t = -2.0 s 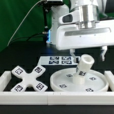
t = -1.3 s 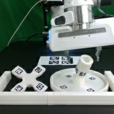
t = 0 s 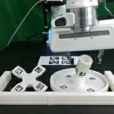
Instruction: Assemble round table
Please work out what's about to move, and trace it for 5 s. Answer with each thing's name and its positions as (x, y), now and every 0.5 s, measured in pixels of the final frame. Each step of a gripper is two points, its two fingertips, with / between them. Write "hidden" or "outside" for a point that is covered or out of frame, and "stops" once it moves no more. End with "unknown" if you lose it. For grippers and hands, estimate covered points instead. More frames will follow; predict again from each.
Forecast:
white cylindrical table leg: (84, 66) (84, 66) (80, 67) (79, 67) (78, 66) (75, 71) (70, 81) stops
gripper: (74, 64)/(95, 63) (72, 66)/(93, 65) (74, 66)/(88, 66) (73, 67)/(87, 67) (72, 66)/(84, 66) (73, 70)/(85, 70) (77, 69)/(88, 69) (73, 69)/(91, 70) (65, 67)/(85, 67) (64, 69)/(85, 69) (59, 69)/(79, 69)

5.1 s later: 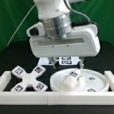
white cylindrical table leg: (70, 81) (70, 81) (70, 81) (70, 81) (70, 81) (70, 81) (68, 81) (66, 81) (63, 81) (60, 81) (61, 82)
gripper: (59, 68)/(79, 68) (59, 75)/(79, 76) (58, 75)/(78, 76) (54, 75)/(74, 79) (59, 76)/(79, 79) (60, 79)/(81, 80) (58, 68)/(76, 70) (58, 68)/(77, 71) (62, 73)/(81, 76) (56, 74)/(74, 76) (52, 77)/(70, 78)

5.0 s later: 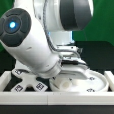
white cylindrical table leg: (61, 82) (62, 83) (63, 80) (66, 70) (69, 61) (73, 55) (78, 53) (78, 53) (76, 56) (77, 61) (77, 62)
gripper: (52, 77)/(70, 78) (52, 78)/(71, 80) (55, 81)/(67, 81) (56, 80)/(67, 81) (60, 60)/(72, 61) (66, 59)/(78, 59) (72, 53)/(85, 53) (74, 52)/(87, 52) (70, 57)/(82, 57) (74, 59)/(86, 59) (70, 61)/(82, 61)

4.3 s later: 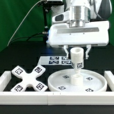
white cylindrical table leg: (77, 60) (77, 62) (77, 63) (76, 64) (76, 65) (74, 65) (74, 65) (74, 65) (74, 65) (74, 65) (73, 65)
gripper: (73, 59)/(85, 59) (72, 59)/(84, 59) (70, 63)/(82, 64) (71, 63)/(83, 64) (70, 64)/(85, 65) (68, 64)/(87, 65) (65, 59)/(85, 58) (64, 59)/(84, 58) (64, 62)/(84, 61) (61, 62)/(81, 62) (64, 62)/(79, 62)

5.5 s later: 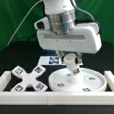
white cylindrical table leg: (72, 65) (77, 64) (79, 65) (78, 66) (79, 66) (79, 66) (78, 66) (77, 66) (77, 66) (80, 66) (79, 66)
white round tabletop: (78, 81) (79, 81) (79, 82) stops
gripper: (66, 61)/(77, 63) (76, 57)/(83, 61) (80, 59)/(81, 63) (78, 58)/(84, 64) (74, 59)/(87, 63) (69, 63)/(88, 63) (70, 63)/(85, 63) (73, 62)/(82, 64) (78, 61)/(79, 65) (84, 60)/(81, 65) (79, 60)/(86, 66)

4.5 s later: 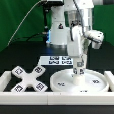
white cylindrical table leg: (80, 66) (79, 66) (78, 66) (77, 66) (77, 66) (78, 66) (78, 66) (79, 66) (80, 67) stops
gripper: (84, 60)/(81, 65) (79, 60)/(86, 66) (74, 61)/(89, 65) (70, 62)/(90, 63) (68, 63)/(87, 61) (71, 62)/(84, 62) (73, 62)/(84, 64) (75, 62)/(80, 65) (80, 62)/(78, 65) (81, 61)/(79, 66) (78, 62)/(88, 65)

